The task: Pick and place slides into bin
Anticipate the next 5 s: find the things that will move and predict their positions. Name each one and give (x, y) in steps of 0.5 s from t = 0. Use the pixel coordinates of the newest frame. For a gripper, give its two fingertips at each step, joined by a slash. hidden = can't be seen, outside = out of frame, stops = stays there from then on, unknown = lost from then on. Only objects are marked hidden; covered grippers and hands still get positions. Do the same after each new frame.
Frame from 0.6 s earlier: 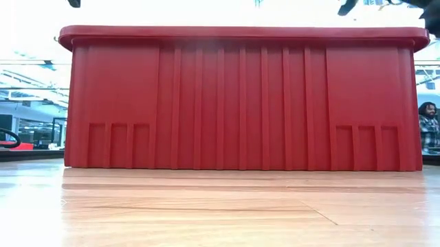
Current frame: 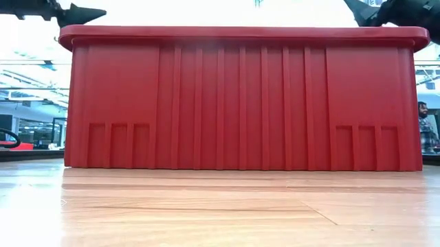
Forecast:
left gripper: (106, 12)/(105, 14) (106, 17)/(105, 19) stops
right gripper: (344, 0)/(338, 29) (339, 5)/(334, 32) (334, 8)/(329, 32) (331, 3)/(325, 25) stops

